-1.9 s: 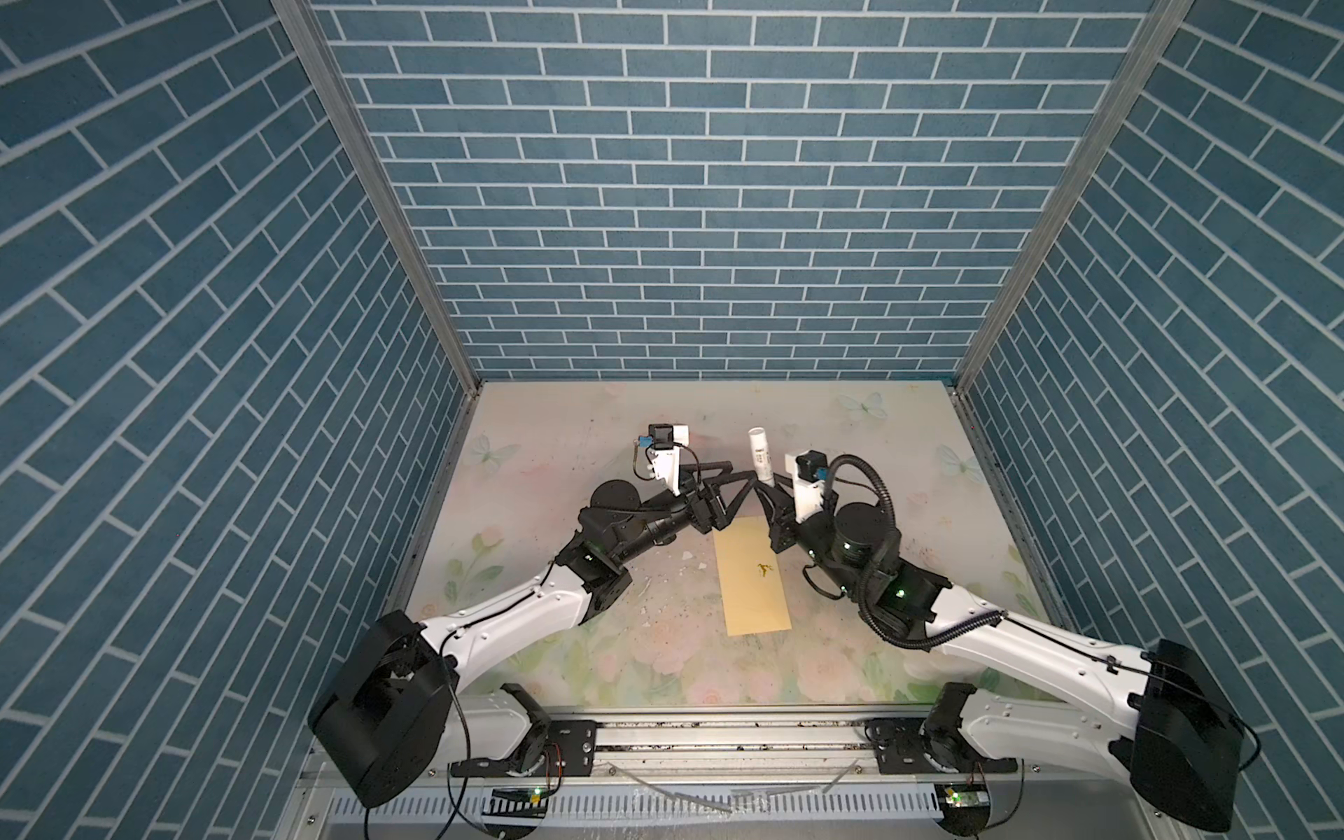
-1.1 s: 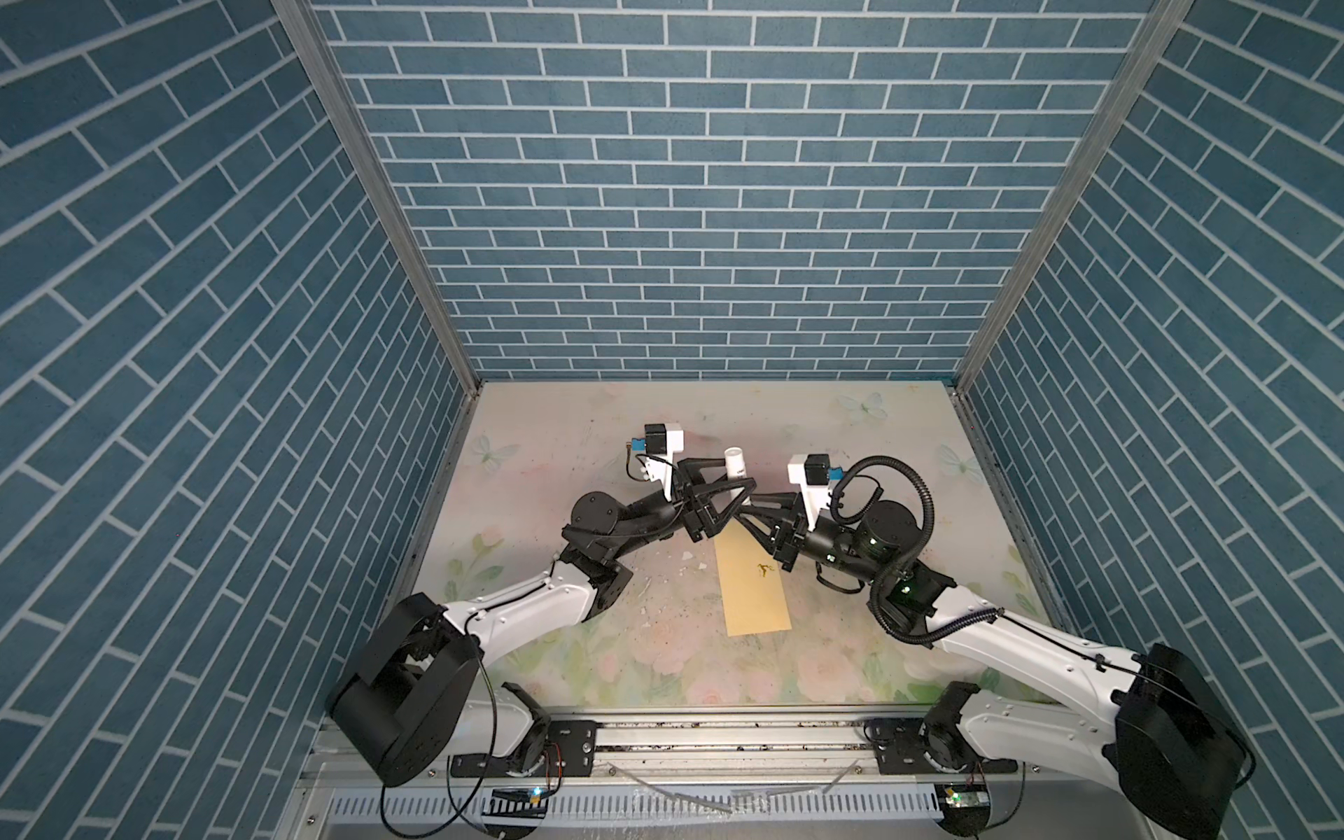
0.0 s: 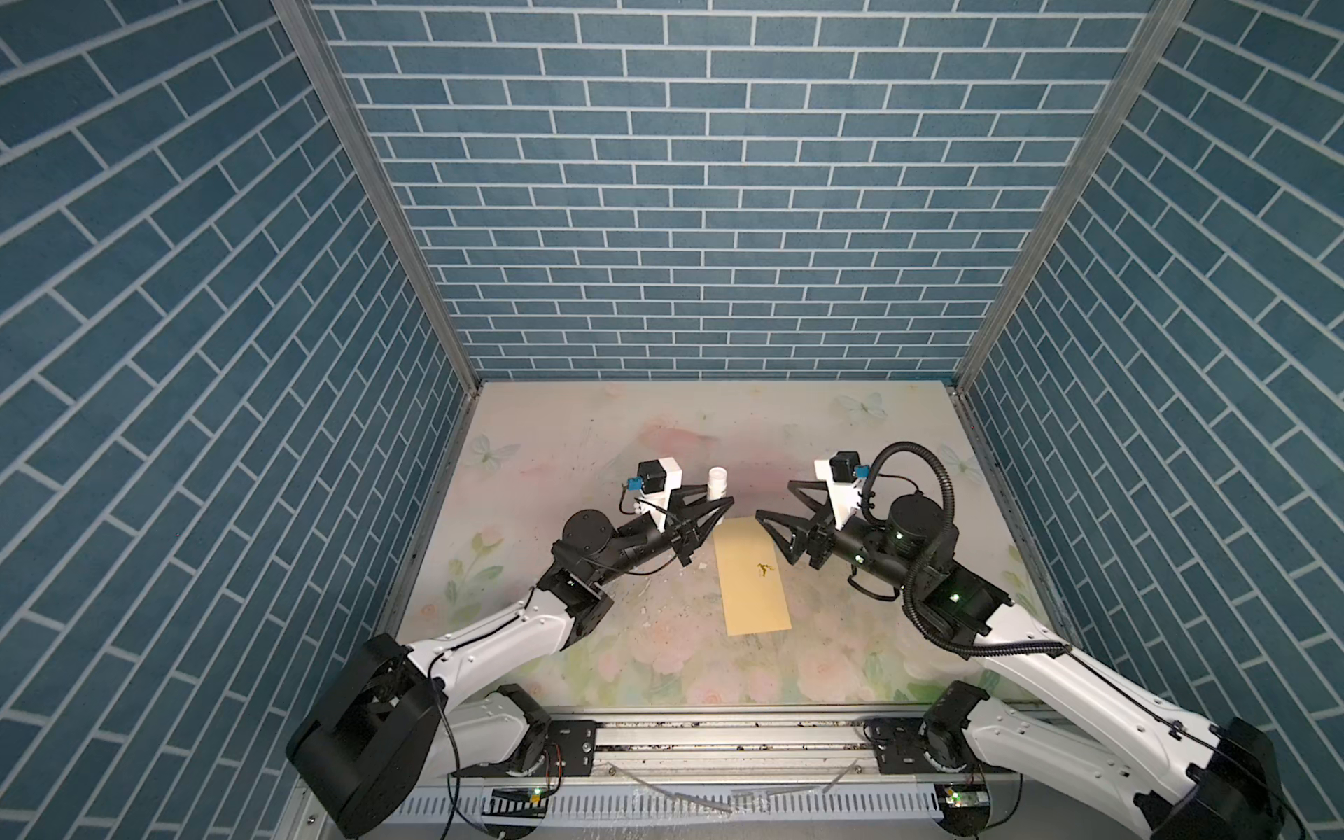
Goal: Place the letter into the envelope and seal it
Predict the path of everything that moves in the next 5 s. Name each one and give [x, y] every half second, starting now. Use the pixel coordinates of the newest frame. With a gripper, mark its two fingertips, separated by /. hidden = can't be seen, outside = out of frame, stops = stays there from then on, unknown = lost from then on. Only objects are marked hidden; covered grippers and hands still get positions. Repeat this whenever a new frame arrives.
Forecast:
white glue stick: [714, 491] [714, 514] [714, 514] [716, 514] [716, 514] [716, 514] [718, 517] [725, 526] stops
clear glue stick cap: hidden hidden [825, 483] [823, 483] [823, 483] [824, 481] [817, 470] [786, 461] [757, 498] [742, 513] [738, 514]
robot's left gripper: [724, 488]/[732, 499] [723, 506]/[730, 519] [722, 506]/[730, 518] [724, 508]/[731, 520] [724, 508]/[731, 520] [724, 508]/[731, 520] [726, 512]/[733, 523] [735, 522]/[741, 535] stops
robot's right gripper: [758, 512]/[788, 486] [827, 480]/[871, 476] [822, 461]/[863, 461] [814, 476]/[843, 475] [815, 478]/[834, 477] [818, 479]/[829, 478] [819, 458]/[830, 457] [779, 469]/[786, 464] [752, 507]/[758, 500] [741, 514]/[747, 508] [735, 515]/[741, 508]

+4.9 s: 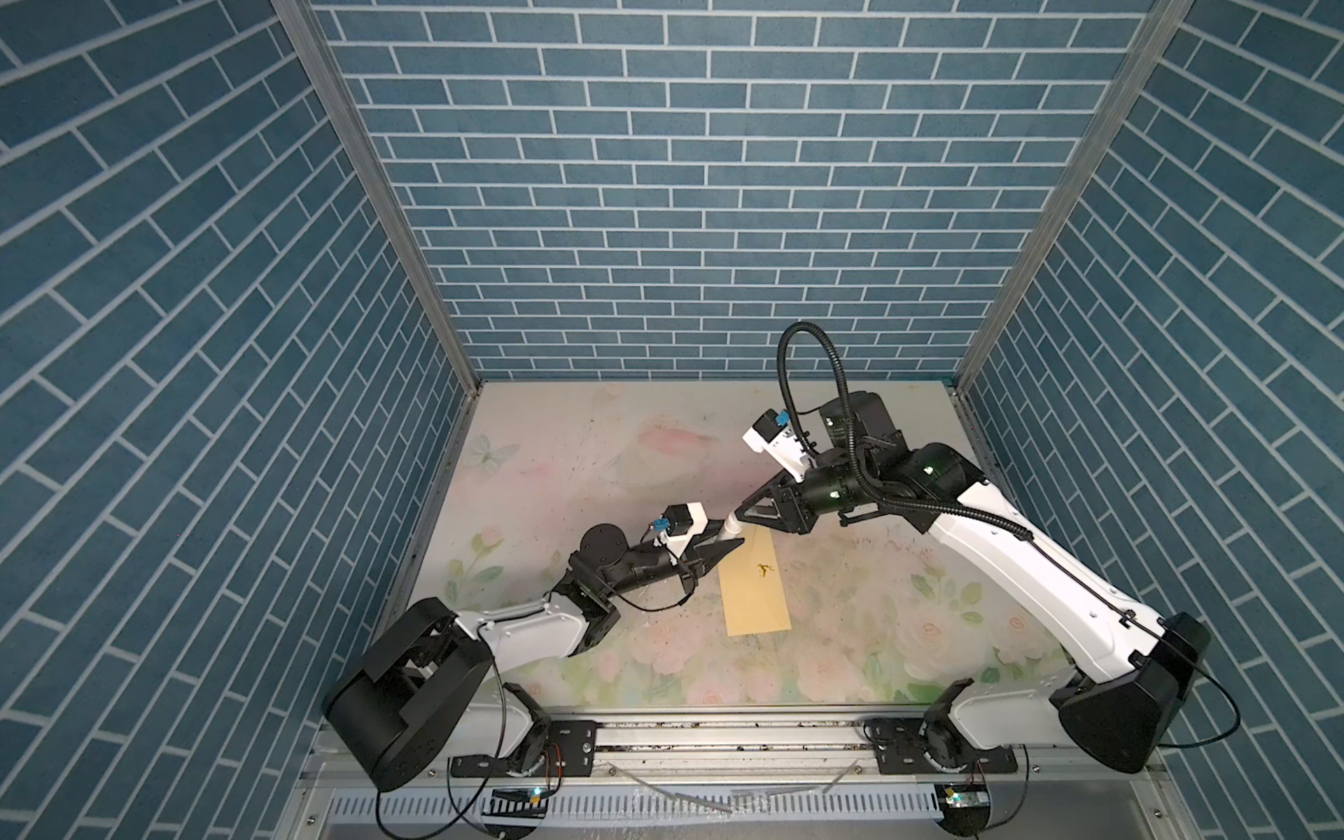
white glue stick: [727, 531] [727, 531] [727, 533] [729, 534] [729, 536] [729, 538] [723, 544] [714, 550] [709, 549] [696, 509] [678, 545]
clear glue stick cap: [739, 514] [735, 514] [733, 515] [731, 517] [731, 519] [731, 521] [722, 527] [712, 533] [706, 533] [699, 489] hidden
robot's left gripper: [738, 526]/[743, 540] [738, 528]/[743, 541] [738, 529]/[744, 542] [739, 530]/[744, 543] [740, 532]/[745, 545] [740, 532]/[746, 545] [736, 536]/[741, 547] [721, 549]/[728, 558] [716, 551]/[723, 560] [702, 503]/[712, 510] [668, 559]/[680, 559]
robot's right gripper: [737, 516]/[742, 509] [732, 516]/[739, 509] [730, 516]/[737, 508] [728, 516]/[735, 508] [727, 521]/[735, 512] [727, 524]/[735, 514] [721, 531]/[729, 522] [706, 544]/[714, 537] [700, 545]/[709, 538] [725, 518]/[752, 497] [779, 497]/[816, 485]

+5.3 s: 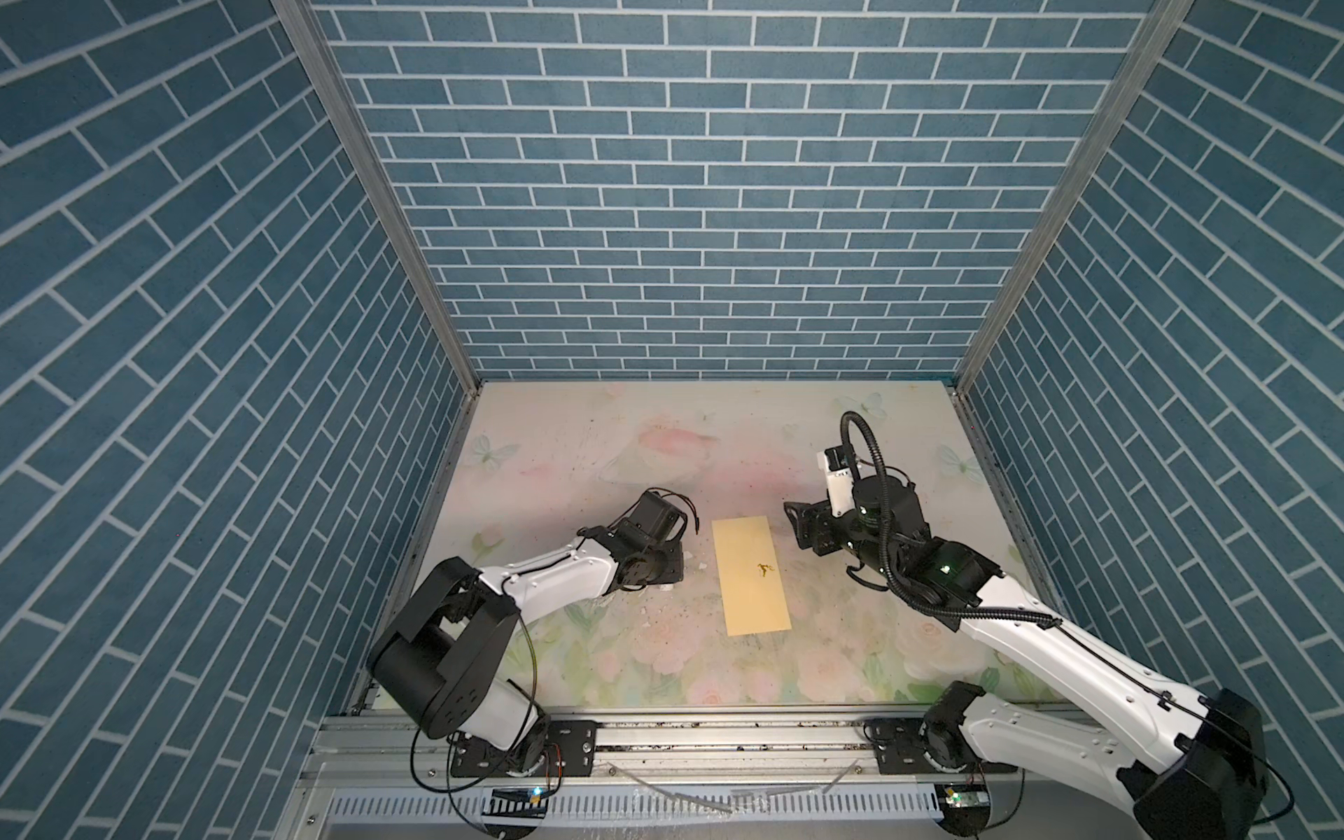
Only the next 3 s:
robot's left gripper: [665, 566]/[677, 565] [664, 569]/[679, 567] [664, 563]/[683, 560] [654, 563]/[679, 560] [579, 503]/[633, 500] [562, 530]/[615, 524] [520, 498]/[576, 489]
robot's right gripper: [786, 505]/[826, 493] [793, 510]/[832, 499] [797, 510]/[837, 500] [798, 509]/[839, 499] [845, 499]/[896, 498] [875, 506]/[929, 512] [907, 507]/[961, 518]

